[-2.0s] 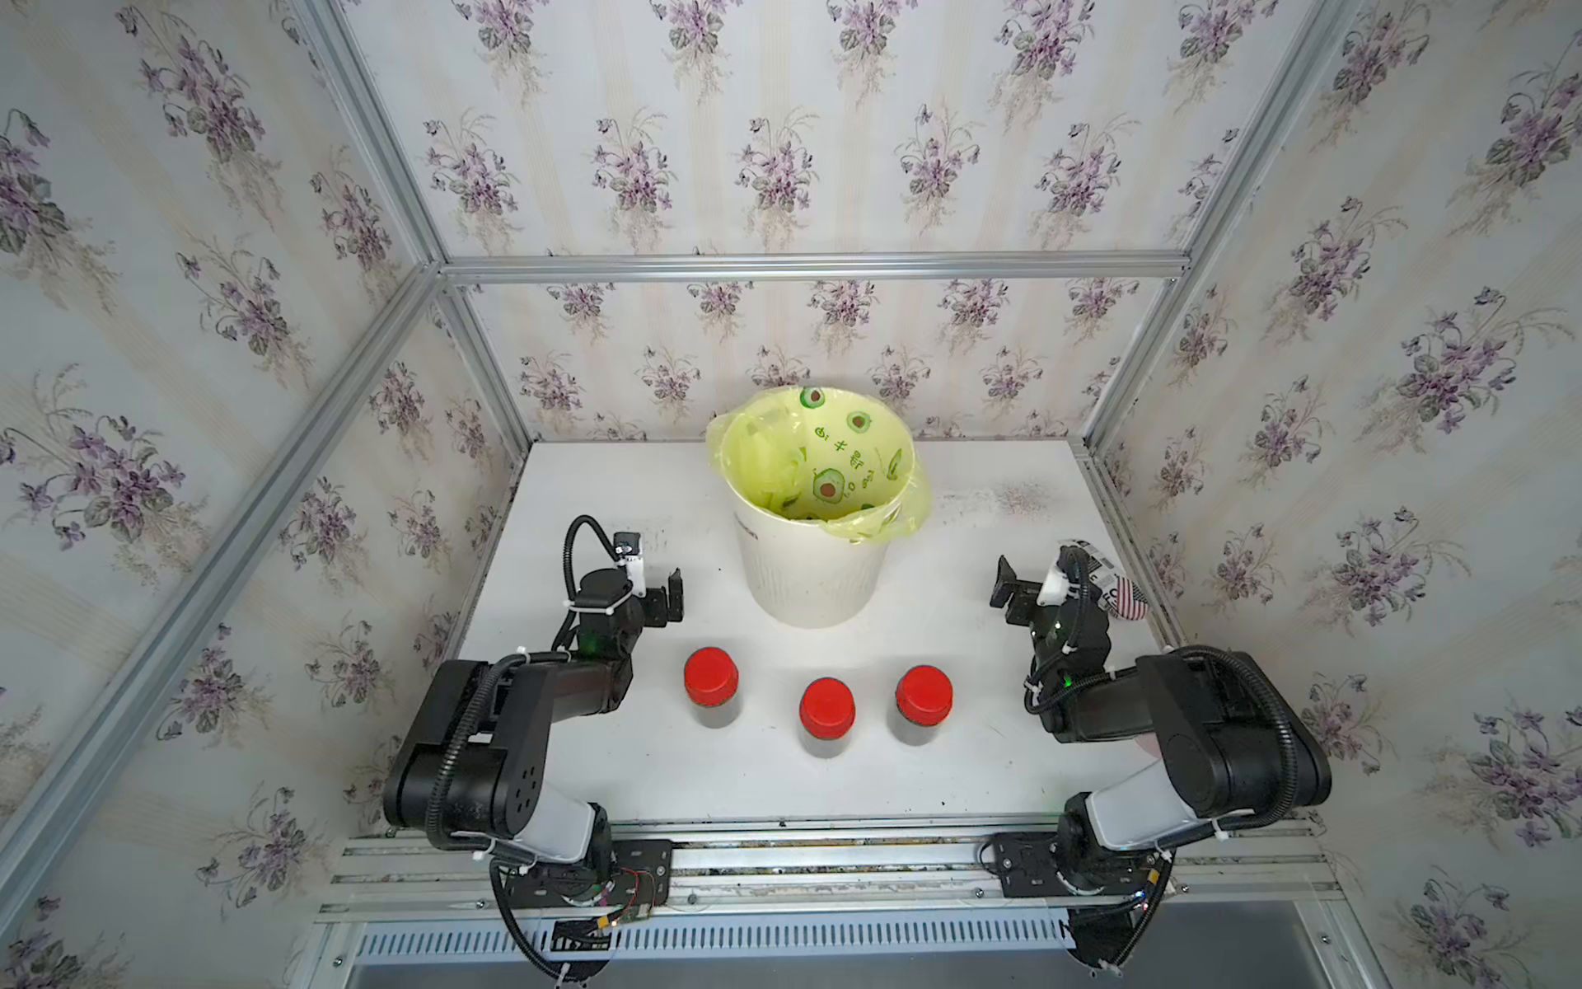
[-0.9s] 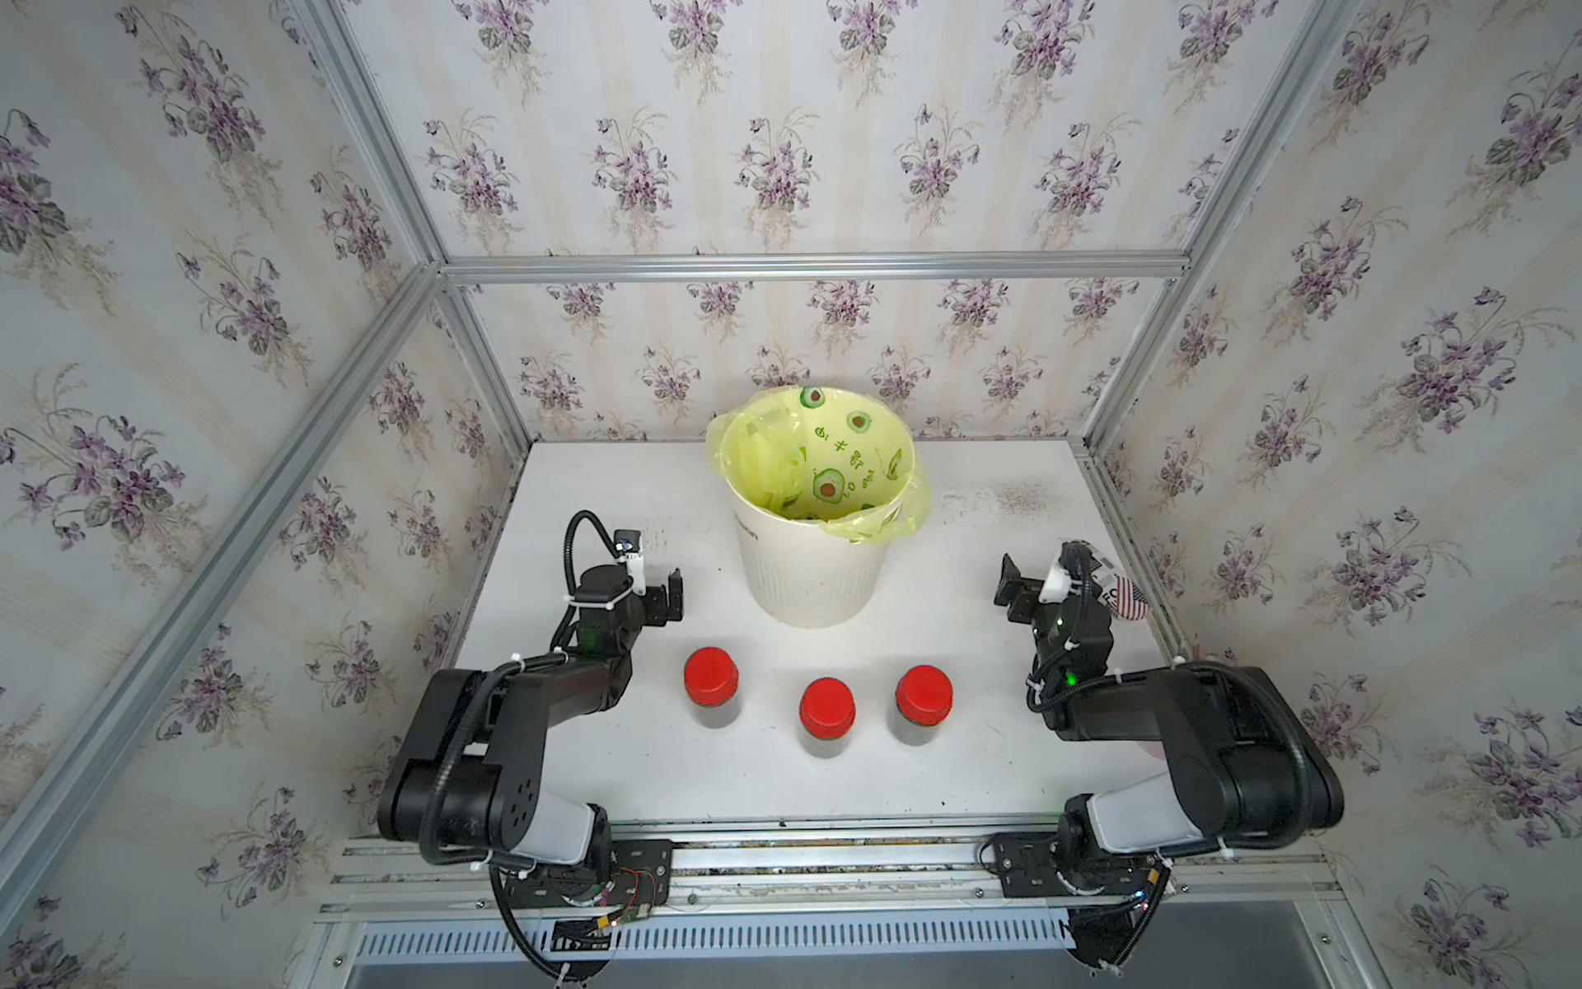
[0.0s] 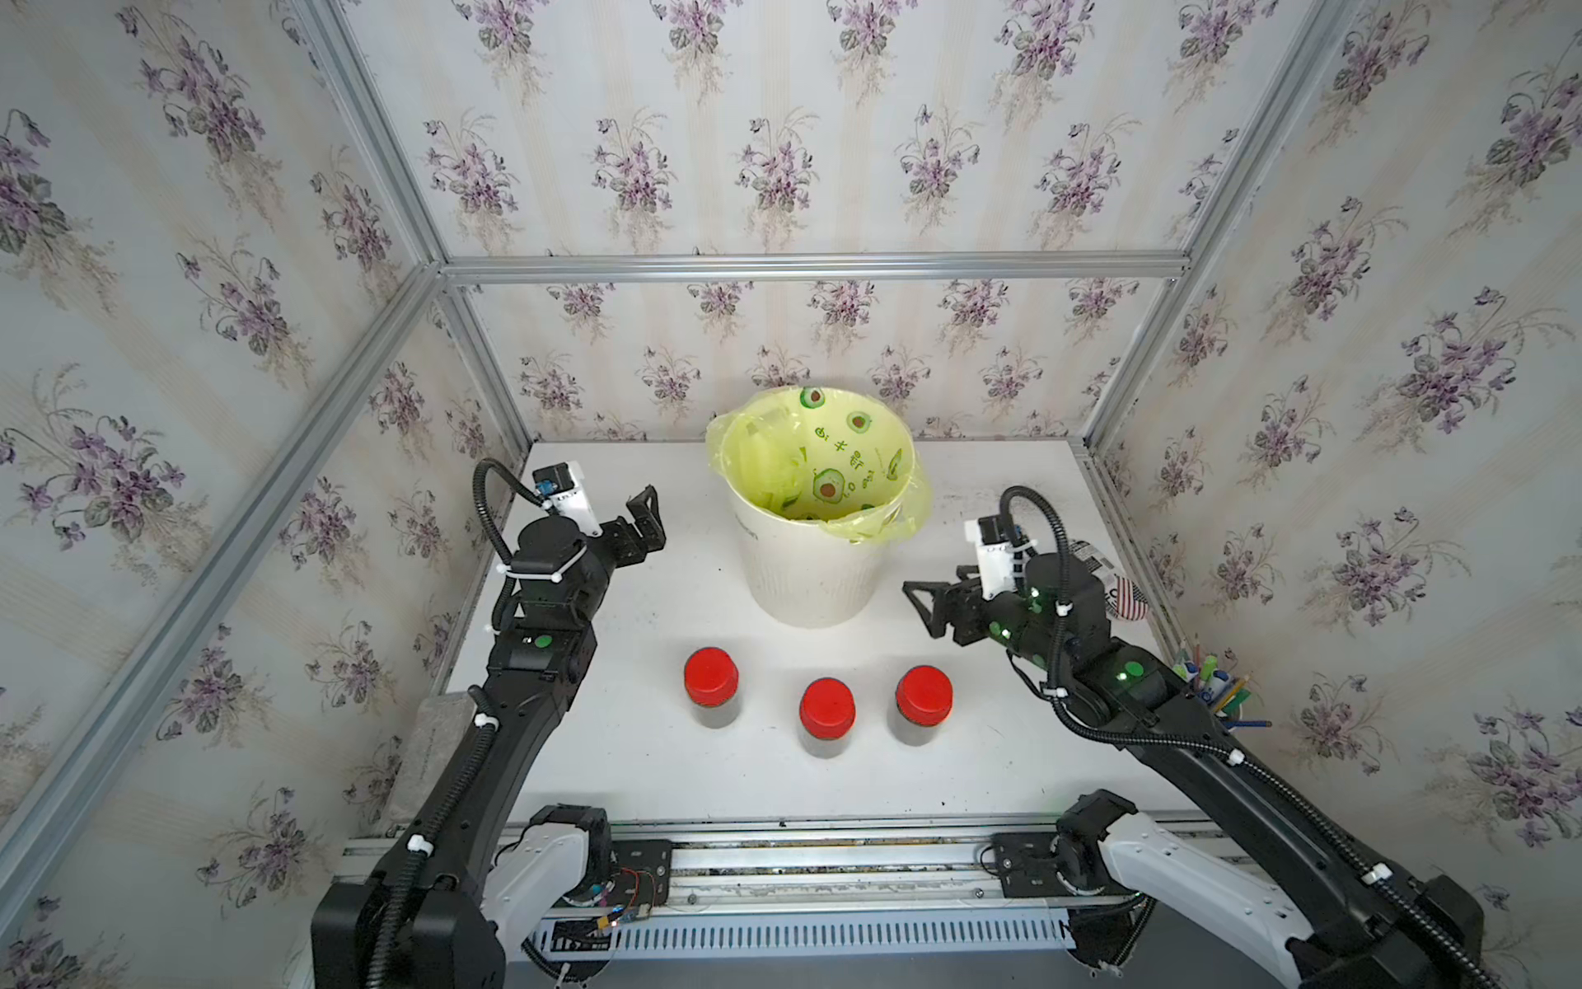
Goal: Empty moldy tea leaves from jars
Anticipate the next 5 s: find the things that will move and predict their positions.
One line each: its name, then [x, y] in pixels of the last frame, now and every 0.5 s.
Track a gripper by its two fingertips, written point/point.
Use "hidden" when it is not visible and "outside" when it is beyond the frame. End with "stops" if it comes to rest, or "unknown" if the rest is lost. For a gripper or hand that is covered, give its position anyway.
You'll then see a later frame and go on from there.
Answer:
jar with red lid: [826, 717] [826, 717] [826, 716] [826, 715] [825, 707] [822, 691] [824, 652] [830, 611] [829, 597] [822, 594] [813, 596]
robot's left gripper: [590, 507]/[652, 491] [602, 511]/[662, 496] [604, 515]/[664, 500] [604, 514]/[664, 500] [604, 513]/[663, 498] [611, 503]/[670, 492] [673, 486]/[721, 503] [692, 484]/[733, 515] [743, 507]/[773, 552] [782, 550]/[805, 611] [793, 567]/[811, 634]
robot's right gripper: [908, 584]/[957, 570] [855, 676]/[896, 647] [826, 705]/[866, 671] [815, 713]/[857, 679] [811, 713]/[847, 684] [817, 704]/[846, 680] [822, 640]/[854, 616] [825, 607]/[856, 586] [825, 589]/[854, 565] [827, 595]/[850, 564] [819, 605]/[838, 571]

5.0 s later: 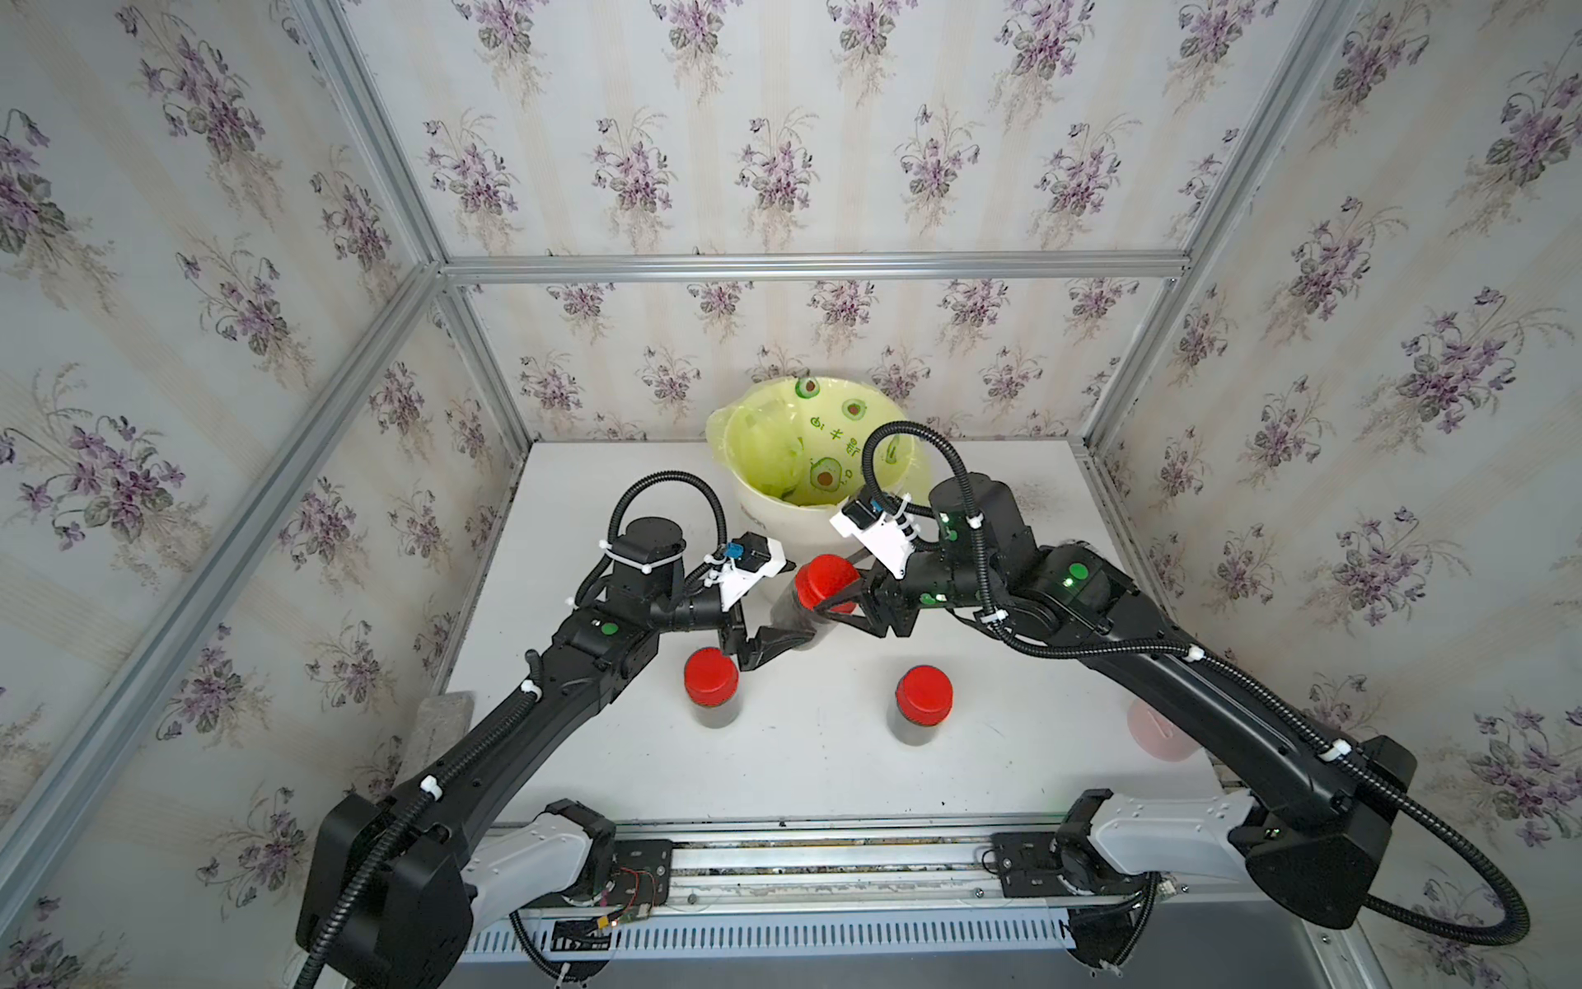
robot's right gripper: [819, 605]/[838, 571] [804, 605]/[820, 571] [803, 600]/[819, 566] [804, 597]/[820, 564] [801, 599]/[821, 556] [799, 594]/[818, 554] [802, 587]/[814, 560] [806, 590]/[814, 552] [810, 598]/[819, 539] [811, 605]/[838, 550] [801, 589]/[839, 556]

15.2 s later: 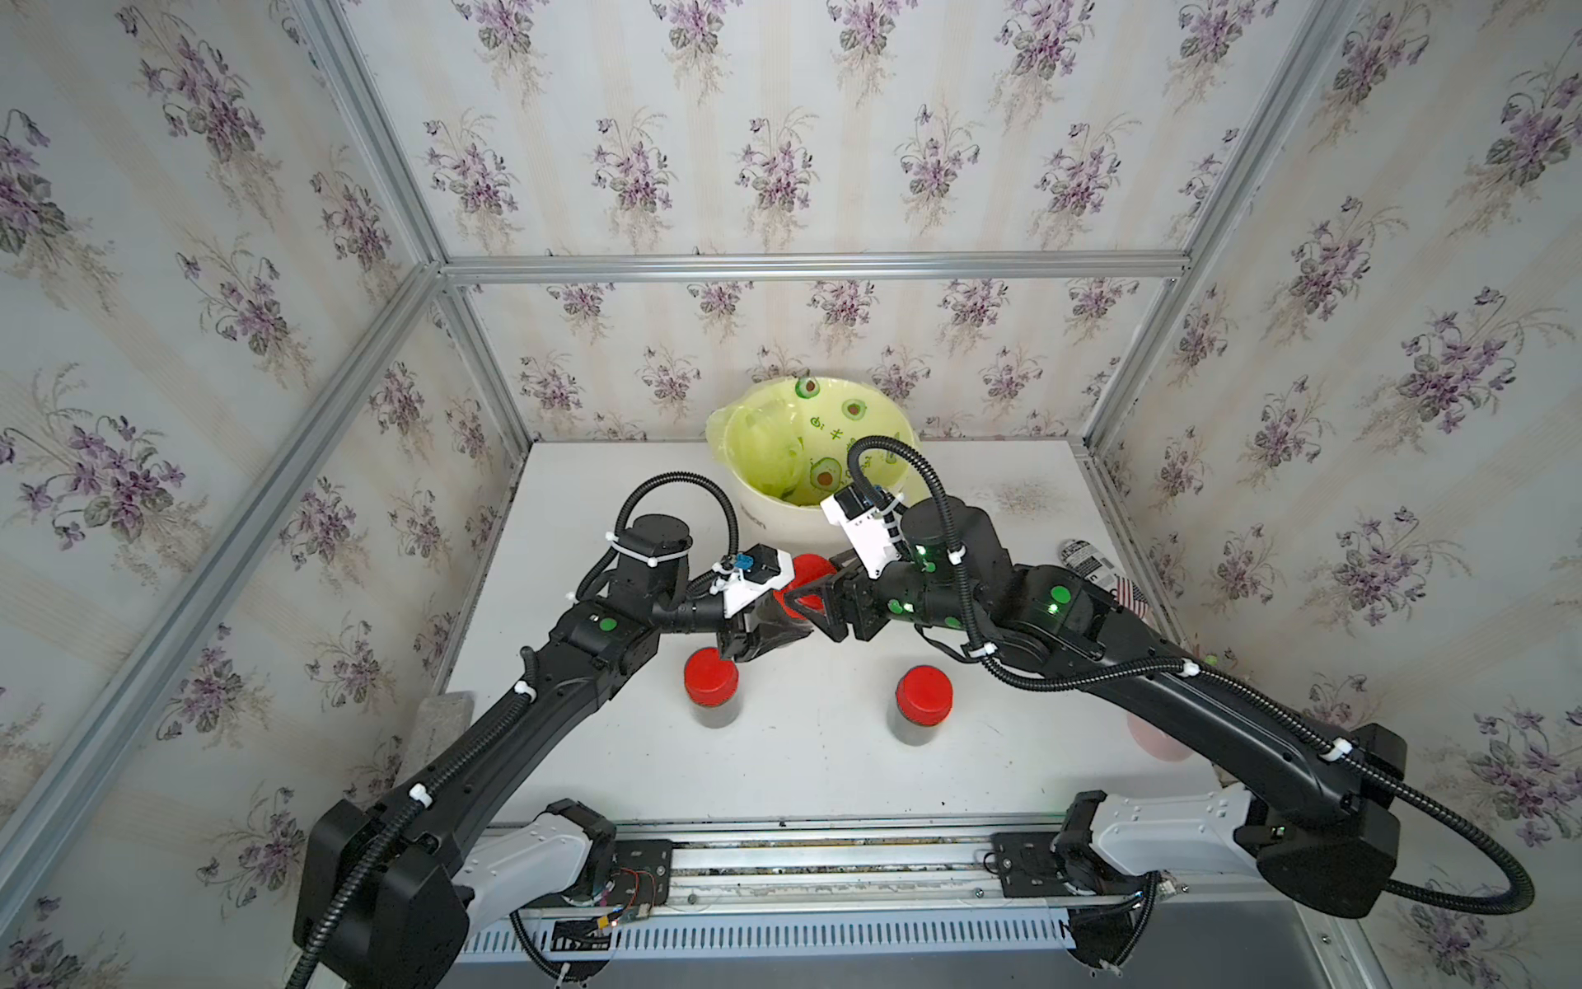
robot's right gripper: [789, 594]/[830, 564] [791, 595]/[822, 569] [790, 600]/[815, 564] [798, 602]/[807, 558] [801, 607]/[800, 559] [799, 613]/[794, 554] [804, 609]/[823, 545] [800, 600]/[840, 557] [787, 599]/[827, 558] [788, 600]/[819, 569] [793, 603]/[819, 572]

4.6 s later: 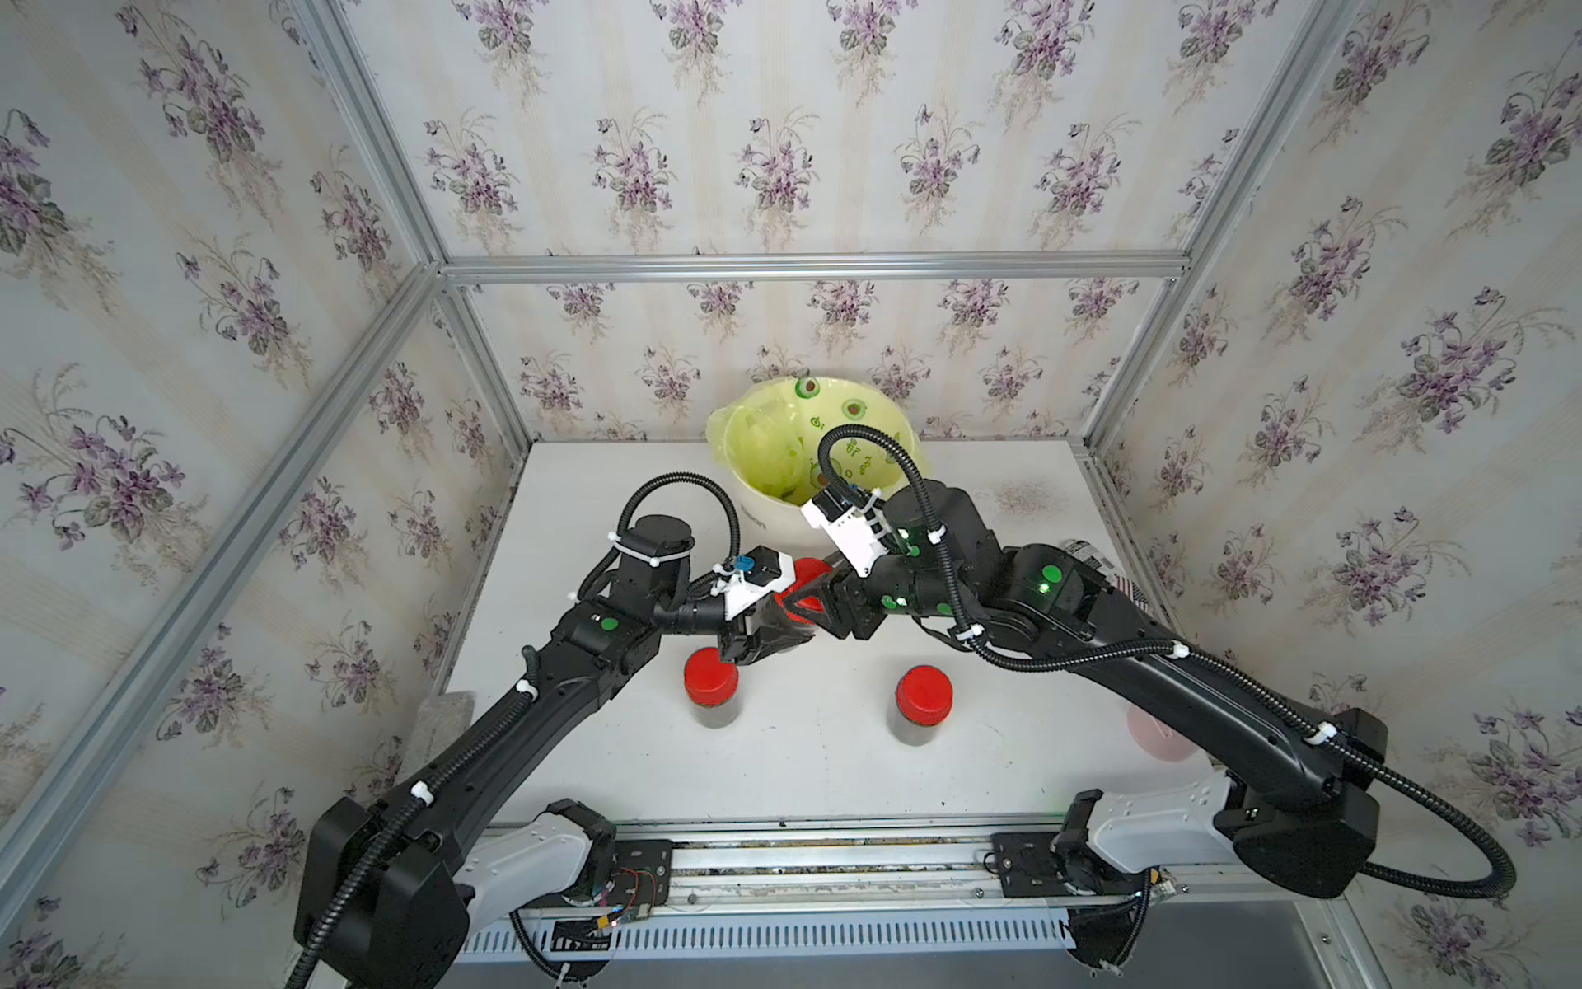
robot's right gripper: [789, 599]/[819, 570] [793, 605]/[818, 572] [801, 610]/[816, 568] [809, 613]/[812, 566] [813, 619]/[811, 563] [830, 631]/[842, 550] [816, 600]/[853, 549] [800, 607]/[840, 565] [794, 601]/[831, 566] [799, 595]/[824, 569] [808, 597]/[826, 562]

